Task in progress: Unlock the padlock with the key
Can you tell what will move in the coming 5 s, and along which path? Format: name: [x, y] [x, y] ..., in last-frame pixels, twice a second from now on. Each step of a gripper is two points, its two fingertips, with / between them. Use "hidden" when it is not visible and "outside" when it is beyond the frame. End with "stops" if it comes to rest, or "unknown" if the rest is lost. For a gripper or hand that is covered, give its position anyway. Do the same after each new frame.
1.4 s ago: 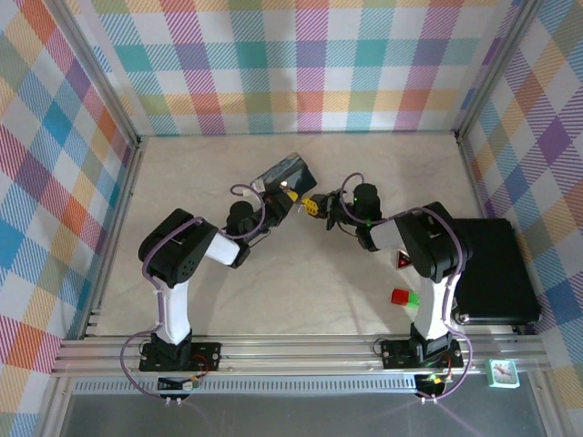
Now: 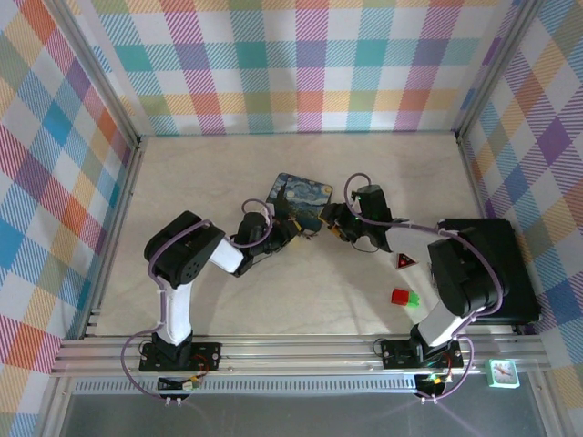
robot's left gripper: [298, 230]/[300, 228] [268, 233]/[284, 218] [236, 218]/[251, 200] [236, 221]/[250, 204] [235, 219]/[249, 202] [243, 198]/[255, 183] [253, 189]/[264, 175] [264, 191]/[274, 178] [276, 198]/[285, 187] [266, 193]/[274, 181] [242, 195]/[260, 180]
robot's right gripper: [320, 217]/[329, 226] [302, 229]/[316, 229] [287, 242]/[300, 232] [294, 233]/[301, 227] [295, 223]/[295, 223] [298, 223]/[299, 222] [295, 232]/[300, 224] [298, 231]/[298, 230] [289, 220]/[289, 219] [295, 234]/[296, 233] [294, 269]/[295, 268]

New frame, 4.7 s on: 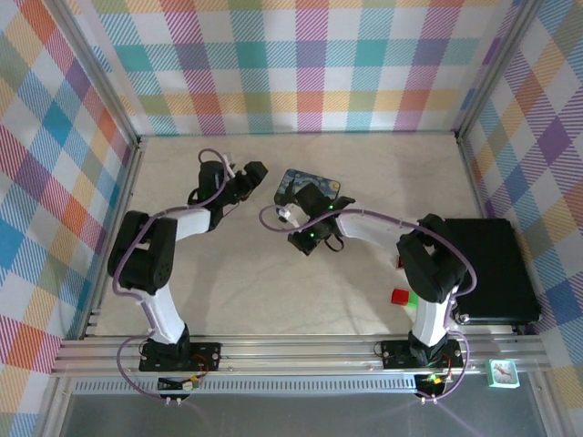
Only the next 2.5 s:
robot's left gripper: [257, 182]/[267, 169] [229, 204]/[252, 191] [202, 216]/[231, 205] [179, 214]/[211, 206] [174, 219]/[206, 213] [178, 225]/[209, 220]
robot's right gripper: [296, 245]/[297, 244] [293, 273]/[294, 272] [287, 269]/[305, 253] [355, 206]/[387, 202] [395, 216]/[426, 221] [387, 212]/[416, 214]

